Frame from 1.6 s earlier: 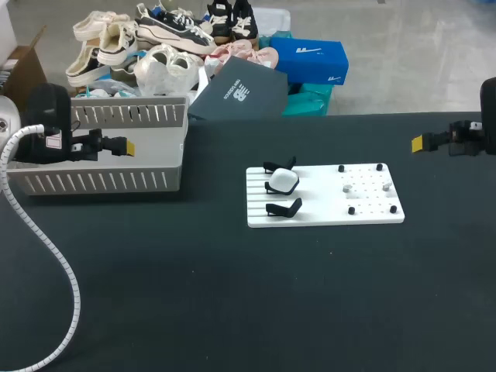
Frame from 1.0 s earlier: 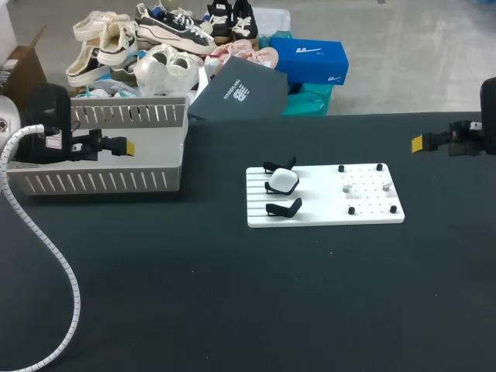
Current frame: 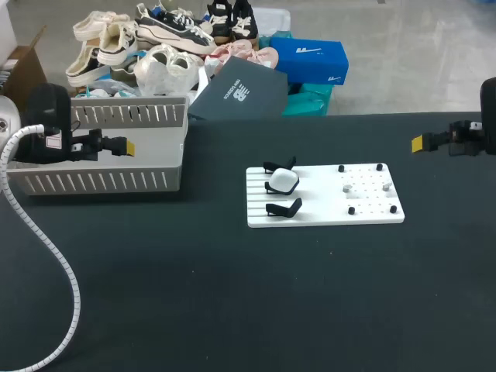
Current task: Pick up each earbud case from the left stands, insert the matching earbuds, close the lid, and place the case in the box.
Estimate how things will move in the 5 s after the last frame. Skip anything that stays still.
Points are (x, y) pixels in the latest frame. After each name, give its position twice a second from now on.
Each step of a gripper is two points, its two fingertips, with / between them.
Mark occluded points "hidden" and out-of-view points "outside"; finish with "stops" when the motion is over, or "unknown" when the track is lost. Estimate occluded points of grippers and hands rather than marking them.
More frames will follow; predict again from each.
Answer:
robot's left gripper: (97, 156)/(132, 151) (101, 153)/(136, 152) (127, 129)/(153, 145) (172, 119)/(183, 151) (213, 136)/(211, 169) (239, 154)/(240, 181) (250, 163)/(253, 186) (260, 167)/(262, 185) (266, 172)/(268, 187) (270, 175)/(272, 188) (275, 176)/(276, 188)

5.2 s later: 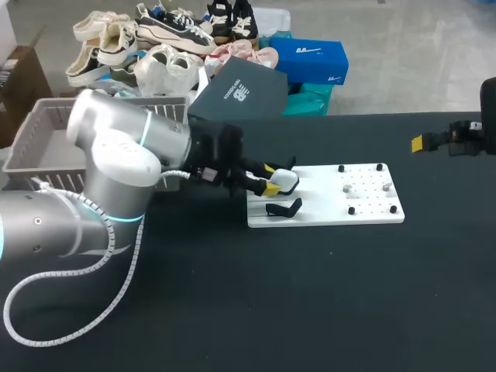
white earbud case: (284, 181) (284, 181) (281, 173) (278, 166) (280, 168) (293, 175) (309, 180) (317, 180) (318, 179) (320, 184) (320, 184)
robot's left gripper: (277, 177)/(278, 189) (280, 175)/(282, 187) (282, 178)/(282, 186) (279, 165)/(279, 173) (279, 165)/(278, 174) (291, 176)/(290, 187) (310, 178)/(311, 189) (316, 177)/(318, 188) (317, 177)/(319, 188) (317, 183)/(319, 194) (319, 182)/(320, 193)
robot's right gripper: (416, 146)/(450, 149) (416, 146)/(450, 149) (416, 146)/(450, 149) (416, 146)/(450, 149) (416, 146)/(450, 149) (416, 146)/(450, 149) (416, 146)/(450, 149) (416, 146)/(450, 149) (416, 146)/(450, 149) (406, 154)/(438, 150) (390, 191)/(418, 175)

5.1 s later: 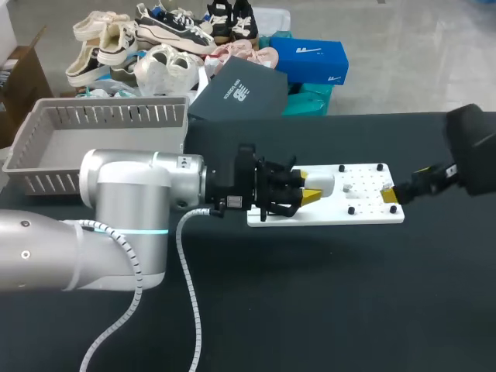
robot's right gripper: (386, 195)/(413, 178) (357, 200)/(386, 182) (338, 198)/(370, 181) (328, 194)/(361, 178) (326, 191)/(360, 176) (327, 187)/(362, 172) (324, 173)/(359, 158) (362, 165)/(397, 147) (379, 181)/(415, 163) (376, 184)/(412, 165) (383, 185)/(407, 171)

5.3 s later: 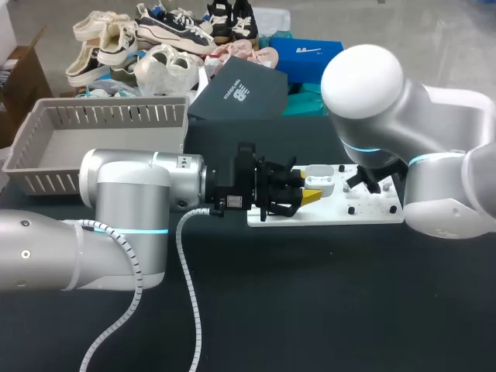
white earbud: (387, 186) (387, 186) (387, 185) (387, 182) (393, 172) (402, 160) hidden (349, 164) (343, 167) (349, 170) hidden
robot's right gripper: (382, 186)/(400, 175) (383, 185)/(398, 176) (385, 185)/(398, 178) (388, 184)/(395, 181) (390, 176)/(396, 172) (401, 155)/(409, 151) (376, 161)/(384, 157) (347, 168)/(355, 164) (341, 171)/(349, 168) (346, 175)/(354, 172) (342, 172)/(351, 170)

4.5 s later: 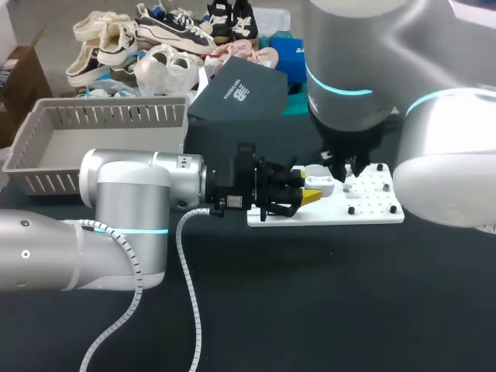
white earbud: (349, 170) hidden (339, 164) (337, 162) (334, 164) (332, 165) (330, 167) (327, 173) (325, 174) (325, 176) (326, 178)
robot's right gripper: (346, 175)/(354, 172) (342, 172)/(351, 170) (337, 168)/(346, 166) (337, 163)/(345, 163) (333, 161)/(342, 160) (334, 163)/(342, 164) (330, 168)/(337, 169) (328, 171)/(336, 173) (327, 174)/(334, 175) stops

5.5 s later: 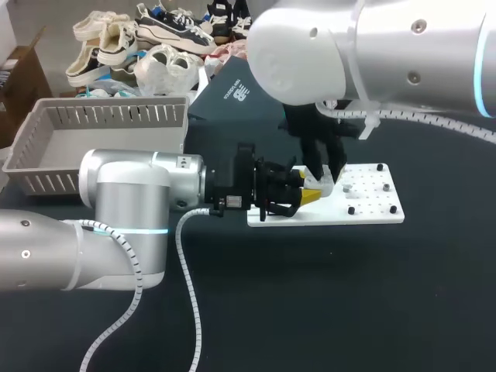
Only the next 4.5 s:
white earbud case: (319, 181) (319, 180) (317, 178) (302, 175) (294, 176) stops
white earbud: (326, 180) (326, 179) (324, 177) (309, 174) (301, 174) stops
robot's left gripper: (317, 182)/(319, 193) (318, 182)/(319, 192) (316, 180)/(317, 190) (300, 179)/(301, 189) (290, 177)/(292, 187) stops
robot's right gripper: (324, 178)/(338, 180) (318, 170)/(339, 175) (336, 155)/(366, 162) (354, 157)/(382, 167) (349, 160)/(380, 171) (355, 167)/(382, 176) (349, 172)/(376, 179) (342, 182)/(361, 187) (343, 182)/(360, 188) (346, 184)/(360, 189)

